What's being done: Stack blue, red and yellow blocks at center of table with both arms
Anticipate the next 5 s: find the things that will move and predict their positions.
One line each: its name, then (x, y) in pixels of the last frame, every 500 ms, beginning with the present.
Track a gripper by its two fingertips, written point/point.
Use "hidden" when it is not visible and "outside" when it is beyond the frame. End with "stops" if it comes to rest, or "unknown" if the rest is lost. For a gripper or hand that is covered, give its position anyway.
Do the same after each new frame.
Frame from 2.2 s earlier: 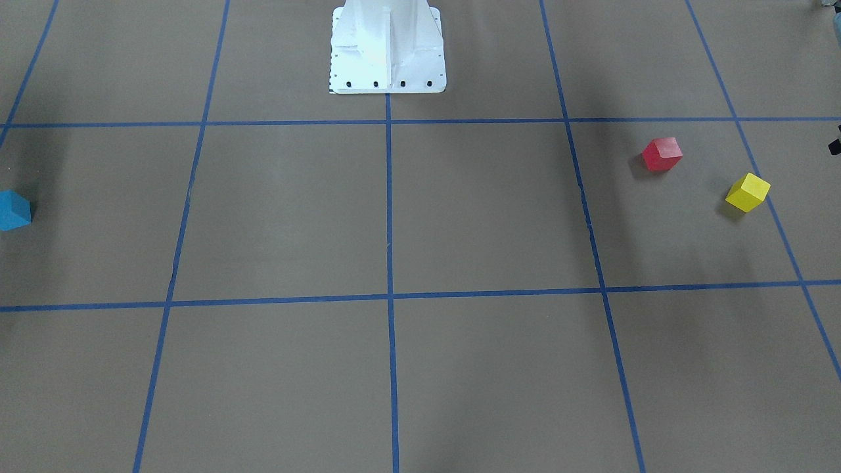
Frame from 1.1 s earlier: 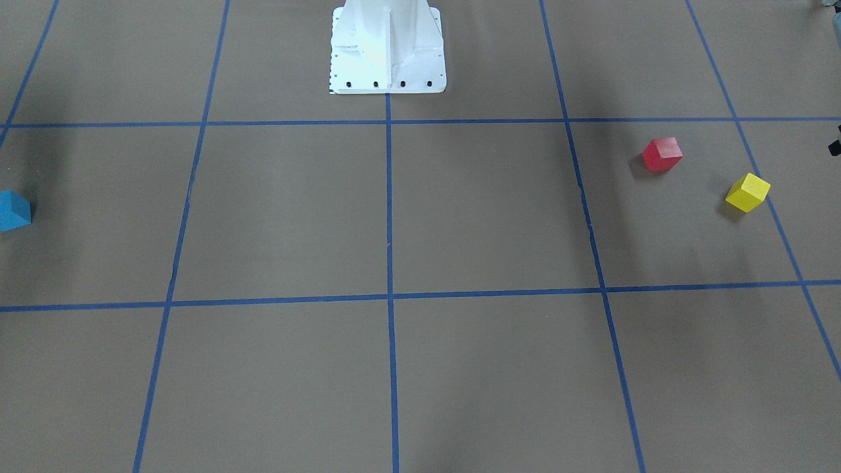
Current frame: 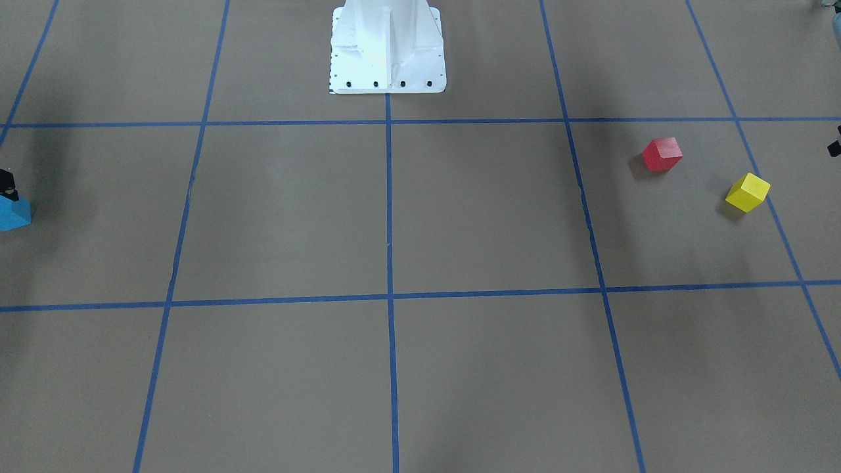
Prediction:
blue block: (12, 210) (12, 210) (15, 213) (20, 217) (24, 221) (142, 220) (276, 218) (393, 216) stops
robot's right gripper: (16, 198)/outside (26, 199)/outside (35, 203)/outside (30, 209)/outside (40, 215)/(11, 224) (174, 223)/(145, 226) (347, 207)/(321, 207) (407, 219)/(383, 218) (406, 218)/(381, 218) stops

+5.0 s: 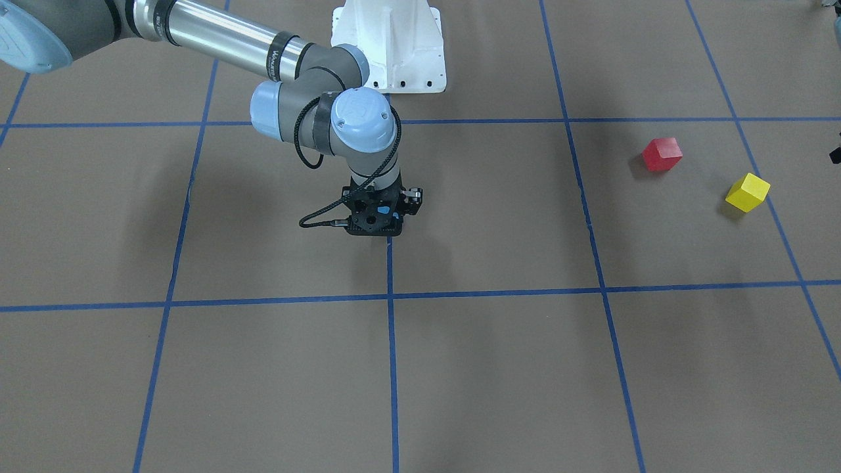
robot's left gripper: outside/(835, 160) outside/(835, 160) outside/(835, 160) outside/(835, 160) outside/(835, 160) outside/(812, 175) (823, 199)/(778, 196) (761, 198)/(722, 201) (710, 171)/(674, 178) (692, 152)/(656, 159) (683, 152)/(647, 158)
robot's right gripper: (400, 219)/(375, 219) (400, 218)/(375, 218) (400, 217)/(376, 217) (403, 217)/(375, 216) (406, 215)/(377, 216) (401, 208)/(356, 210) (332, 196)/(285, 199) (244, 192)/(196, 196) (218, 192)/(169, 196) (207, 194)/(159, 198) (204, 196)/(156, 199)

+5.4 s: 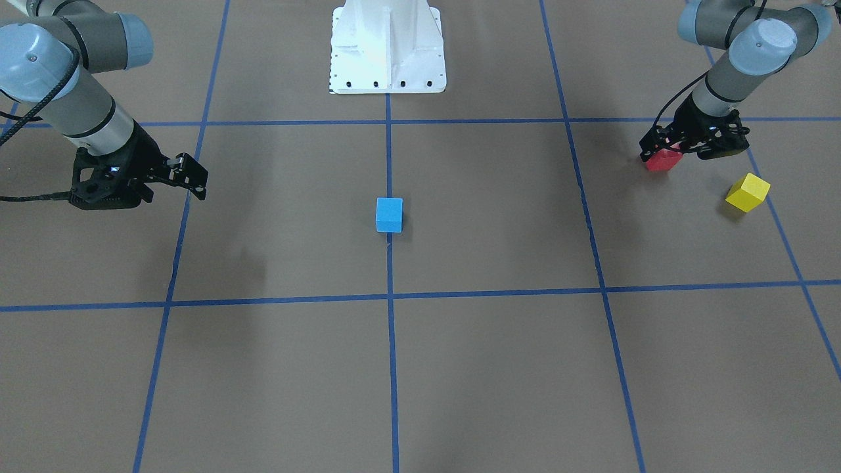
red block: (662, 155) (632, 154) (597, 154) (490, 182) (428, 198) hidden hidden hidden hidden (388, 206) (388, 206)
robot's left gripper: (678, 154)/(643, 160) (662, 156)/(640, 159) (604, 157)/(582, 157) (496, 179)/(468, 181) (424, 208)/(396, 209) (403, 213)/(375, 213) stops
robot's right gripper: (203, 197)/(155, 199) (203, 196)/(154, 199) (172, 201)/(121, 205) (127, 205)/(73, 210) (109, 205)/(55, 211) stops

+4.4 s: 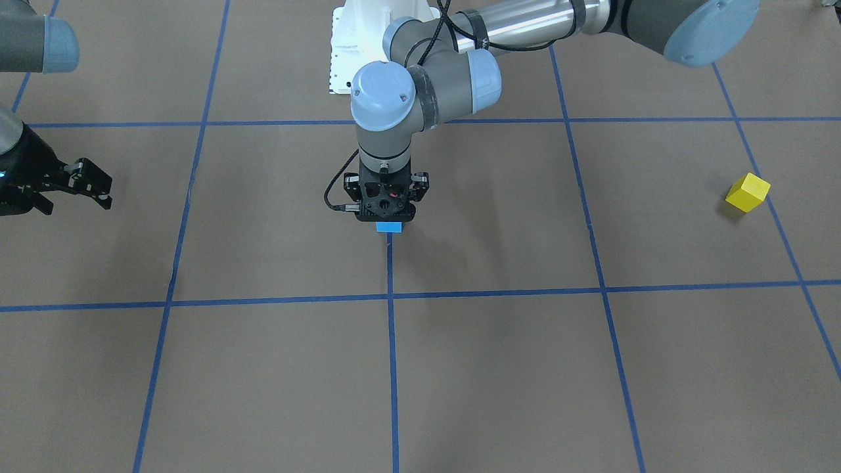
robot's left gripper: (401, 209)/(373, 208) (402, 208)/(375, 208) (402, 208)/(374, 208) (400, 208)/(372, 207) (400, 209)/(373, 208) (401, 210)/(374, 210) (401, 210)/(374, 210) (407, 209)/(369, 208) (417, 195)/(369, 193) (503, 165)/(454, 159) (683, 195)/(632, 183)

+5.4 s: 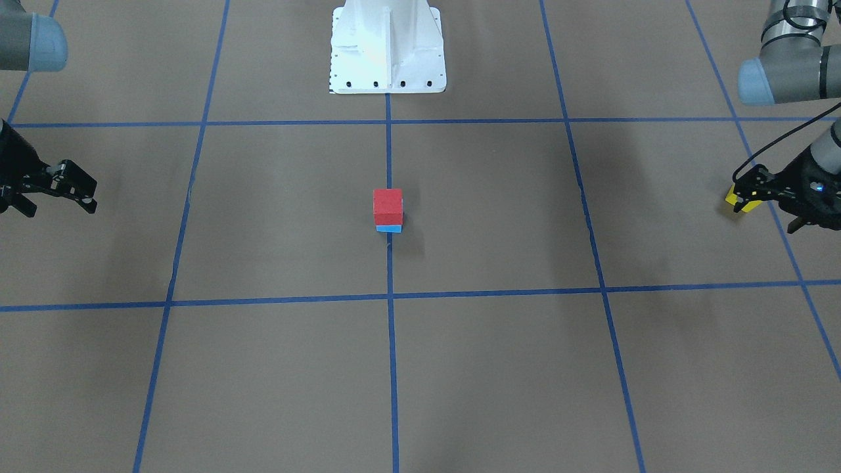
yellow block: (748, 192) (748, 192) (748, 192) (748, 192) (748, 192) (748, 192) (740, 191) (708, 185) (644, 181) (508, 180) (423, 179)
robot's left gripper: (785, 229)/(735, 210) (797, 219)/(753, 195) (795, 203)/(753, 179) (786, 200)/(746, 177) (777, 199)/(738, 176) (769, 200)/(731, 177) (764, 203)/(728, 180) (742, 202)/(720, 189) (650, 183)/(625, 172) (491, 169)/(463, 162) (417, 192)/(387, 187)
robot's right gripper: (93, 210)/(37, 214) (94, 210)/(38, 214) (94, 211)/(38, 214) (96, 210)/(40, 214) (96, 209)/(40, 214) (95, 210)/(39, 214) (95, 211)/(39, 215) (95, 211)/(39, 215) (93, 212)/(37, 215) (76, 212)/(19, 215) (44, 210)/outside

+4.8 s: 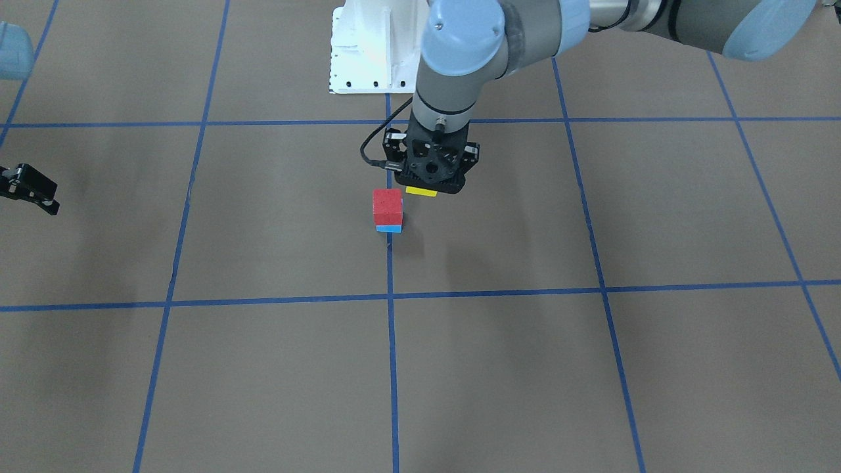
yellow block: (423, 179) hidden hidden (384, 193) stops
robot's left gripper: (439, 180)/(409, 175) (404, 202)/(375, 198) (400, 199)/(372, 196) stops
robot's right gripper: (55, 211)/outside (38, 209)/outside stops

